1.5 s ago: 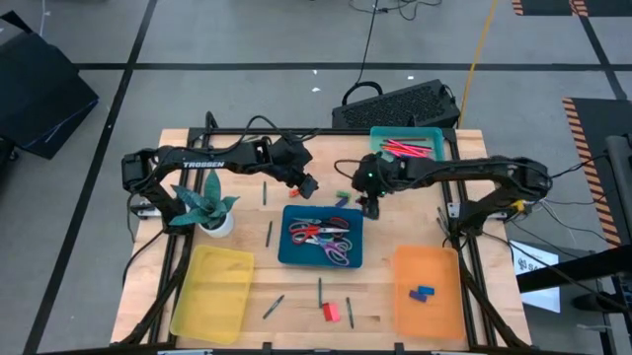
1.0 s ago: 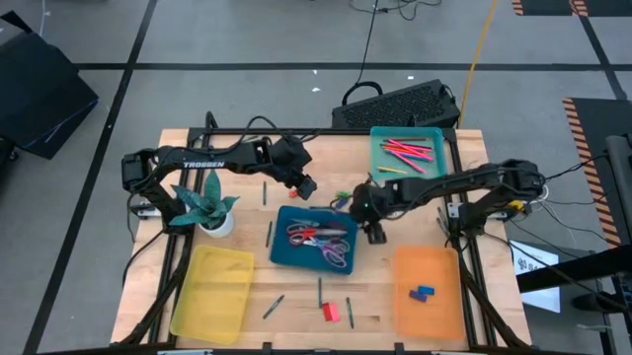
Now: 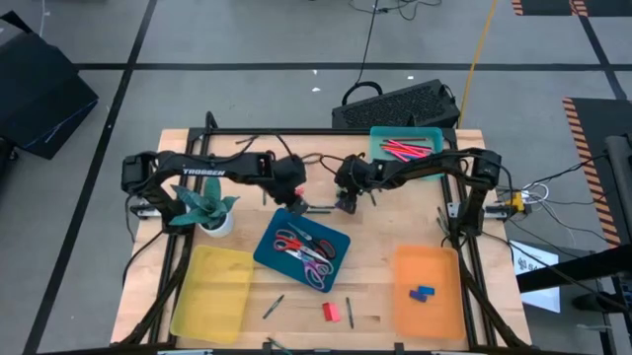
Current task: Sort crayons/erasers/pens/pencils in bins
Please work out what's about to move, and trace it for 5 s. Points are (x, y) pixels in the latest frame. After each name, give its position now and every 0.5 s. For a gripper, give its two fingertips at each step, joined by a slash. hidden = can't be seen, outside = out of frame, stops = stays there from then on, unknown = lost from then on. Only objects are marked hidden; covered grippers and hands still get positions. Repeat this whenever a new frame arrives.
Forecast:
green eraser: (344, 194) hidden hidden hidden hidden hidden (413, 283) stops
robot's left gripper: (298, 205)/(302, 209) (293, 220)/(297, 225) (290, 197)/(294, 202) (295, 176)/(299, 181) (295, 169)/(299, 174) (295, 170)/(299, 175) (297, 177)/(301, 182) (298, 181)/(301, 186) (297, 177)/(301, 180) stops
robot's right gripper: (338, 197)/(341, 188) (340, 195)/(341, 191) (339, 189)/(339, 186) (371, 258)/(370, 254) (412, 296)/(411, 292) (415, 295)/(412, 283) (392, 250)/(388, 234) (353, 210)/(349, 196) (341, 210)/(337, 197) (343, 206)/(341, 200) (344, 205)/(343, 202)

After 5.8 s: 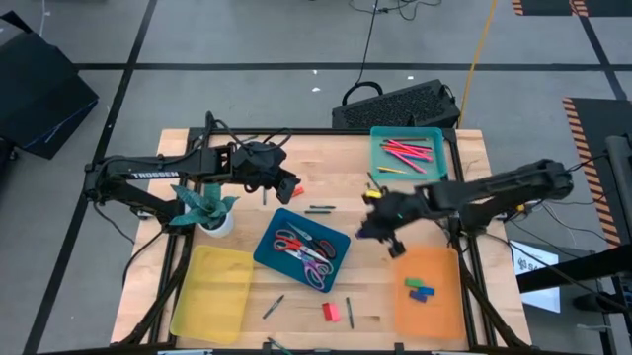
robot's left gripper: (297, 176)/(301, 181) (292, 160)/(297, 164) (288, 163)/(293, 167) (286, 163)/(291, 167) (282, 170)/(286, 174) (278, 178)/(283, 182) (282, 183)/(290, 190) (291, 187)/(300, 197) (294, 189)/(300, 199) (295, 193)/(297, 196) (312, 190)/(314, 193)
robot's right gripper: (360, 235)/(357, 230) (411, 273)/(408, 268) (431, 284)/(428, 280) (432, 279)/(429, 274) (429, 279)/(425, 272) (403, 267)/(399, 255) (355, 219)/(355, 204) (356, 220)/(356, 205) (359, 222)/(359, 207) (359, 221)/(358, 206) (351, 213)/(348, 197)

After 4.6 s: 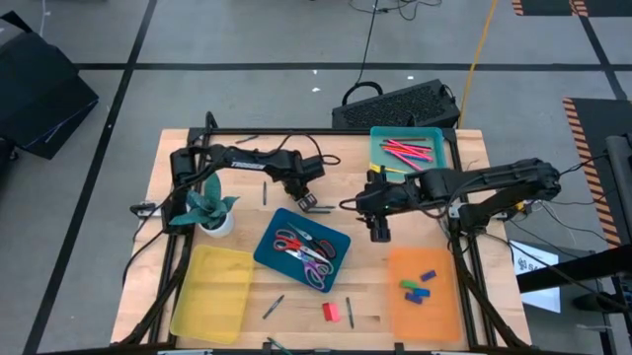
orange eraser: hidden hidden (328, 209) (334, 217) (334, 220) (361, 241) hidden hidden hidden hidden hidden
robot's left gripper: (296, 192)/(298, 195) (317, 191)/(318, 193) (329, 217)/(328, 220) (335, 218)/(334, 221) (336, 218)/(335, 221) (330, 200)/(327, 210) (321, 214)/(319, 228) (306, 234)/(307, 252) (302, 288)/(309, 307) (305, 310)/(314, 327) (318, 277)/(326, 293)
robot's right gripper: (357, 218)/(357, 203) (349, 211)/(346, 195) (340, 221)/(334, 204) (334, 228)/(330, 214) (333, 221)/(332, 220) (360, 236)/(359, 235) (408, 301)/(407, 300) (417, 296)/(417, 294) (420, 290)/(417, 284) (401, 302)/(395, 292) (361, 306)/(355, 296)

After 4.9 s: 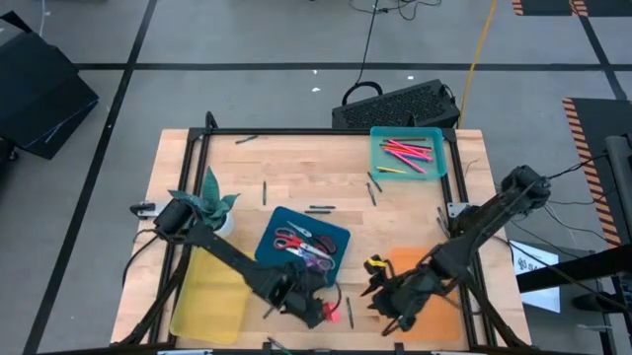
dark blue tray: (302, 247) (305, 217) stops
red eraser: (327, 312) (327, 312) (327, 312) hidden hidden (346, 293) stops
dark green crayon: (350, 313) (350, 313) hidden hidden (368, 314) (386, 317) (378, 318) (364, 319) (354, 319) (343, 319) (337, 319)
robot's left gripper: (317, 285)/(324, 300) (313, 245)/(321, 260) (272, 238)/(281, 255) (268, 244)/(277, 260) (267, 246)/(277, 262) (262, 256)/(272, 271) (260, 260)/(271, 275) (262, 256)/(273, 270) (263, 254)/(274, 268) (265, 248)/(277, 261) (269, 239)/(281, 252)
robot's right gripper: (368, 307)/(363, 296) (340, 304)/(336, 294) (328, 325)/(322, 314) (337, 317)/(330, 306) (357, 284)/(352, 273) (362, 288)/(353, 280) (363, 288)/(351, 282) (360, 287)/(354, 285) (362, 288)/(357, 286) (393, 285)/(387, 282) (414, 276)/(410, 272)

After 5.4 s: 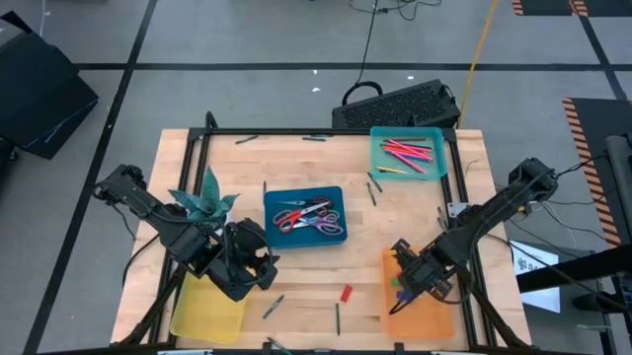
green eraser: (398, 282) hidden hidden (398, 282) hidden (412, 282) (412, 282) (412, 282) (412, 282) hidden hidden
orange eraser: hidden (405, 278) (405, 278) (405, 278) (419, 278) hidden hidden hidden hidden hidden hidden
orange tray: (417, 292) (417, 292) (417, 292) (417, 292) (433, 292) stops
robot's left gripper: (268, 244)/(280, 257) (268, 243)/(280, 257) (268, 243)/(280, 256) (268, 243)/(280, 257) (272, 241)/(283, 255) (289, 280)/(298, 296) (280, 298)/(291, 311) (270, 299)/(280, 311) (276, 300)/(280, 304) stops
robot's right gripper: (416, 280)/(405, 270) (351, 297)/(342, 284) (349, 301)/(338, 292) (354, 293)/(349, 289) (360, 298)/(357, 296) (413, 294)/(409, 291) (429, 281)/(423, 275) (430, 283)/(421, 272) (427, 285)/(418, 274) (390, 283)/(383, 268) (377, 284)/(370, 268)

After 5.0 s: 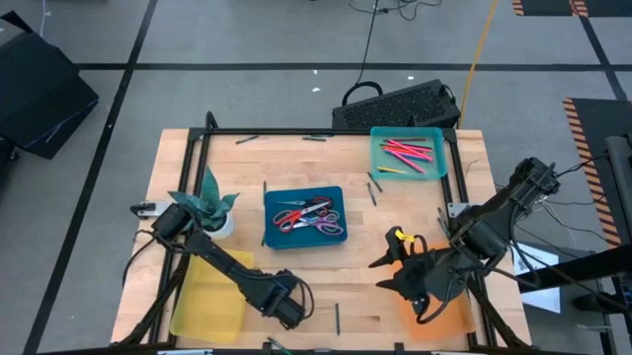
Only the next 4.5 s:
grey-blue crayon: (272, 307) hidden hidden hidden hidden hidden hidden (206, 270) stops
robot's left gripper: (275, 300)/(276, 301) (280, 298)/(280, 298) (269, 290)/(270, 291) (222, 272)/(222, 273) (221, 278)/(223, 281) (225, 289)/(232, 297) (285, 332)/(282, 345) (294, 353)/outside (286, 346)/outside (280, 337)/(275, 345)
robot's right gripper: (377, 284)/(370, 268) (375, 281)/(369, 265) (371, 274)/(365, 258) stops

